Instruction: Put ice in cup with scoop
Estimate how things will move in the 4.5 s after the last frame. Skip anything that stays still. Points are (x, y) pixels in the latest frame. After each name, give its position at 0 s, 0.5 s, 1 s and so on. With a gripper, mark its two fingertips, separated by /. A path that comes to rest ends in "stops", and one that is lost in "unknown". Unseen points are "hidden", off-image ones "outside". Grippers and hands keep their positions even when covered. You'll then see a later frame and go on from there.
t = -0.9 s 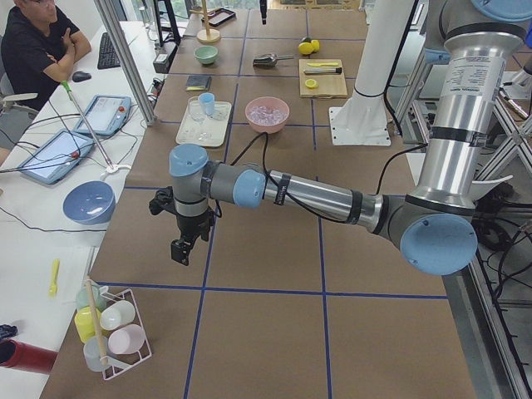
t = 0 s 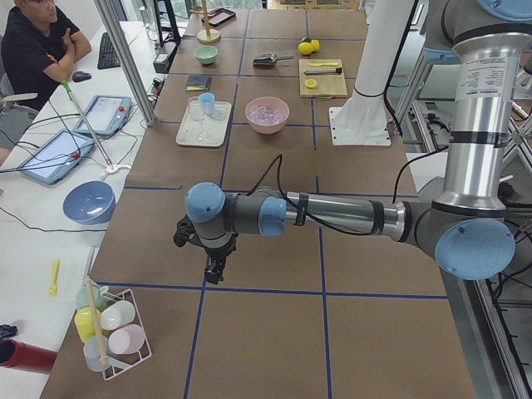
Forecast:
robot's left gripper: (220, 278)/(232, 251) (221, 284)/(233, 255) (225, 289)/(236, 260) stops

